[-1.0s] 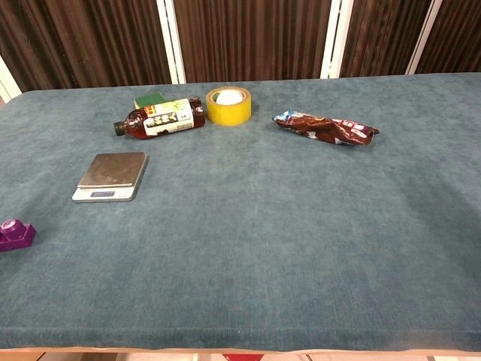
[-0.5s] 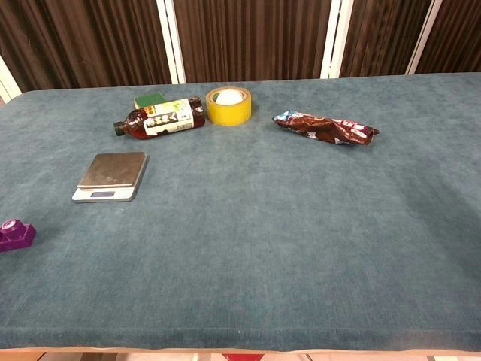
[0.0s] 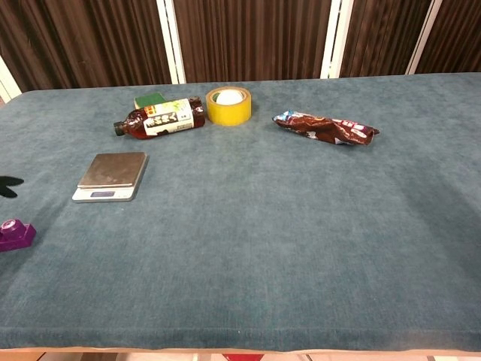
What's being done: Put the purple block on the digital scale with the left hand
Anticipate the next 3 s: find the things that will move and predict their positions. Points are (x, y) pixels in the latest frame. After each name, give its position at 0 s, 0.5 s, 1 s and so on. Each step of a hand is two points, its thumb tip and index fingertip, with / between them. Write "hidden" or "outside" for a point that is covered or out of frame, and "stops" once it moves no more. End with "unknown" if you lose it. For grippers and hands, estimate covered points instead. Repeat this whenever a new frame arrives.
purple block: (11, 236) (9, 238) (19, 200) (76, 147) (97, 153) (105, 157) (106, 157)
left robot hand: (0, 222)/(23, 181) (0, 253)/(16, 219) (16, 215)/(24, 185) (75, 162)/(78, 131) (97, 166)/(102, 139) (99, 162)/(110, 124) outside

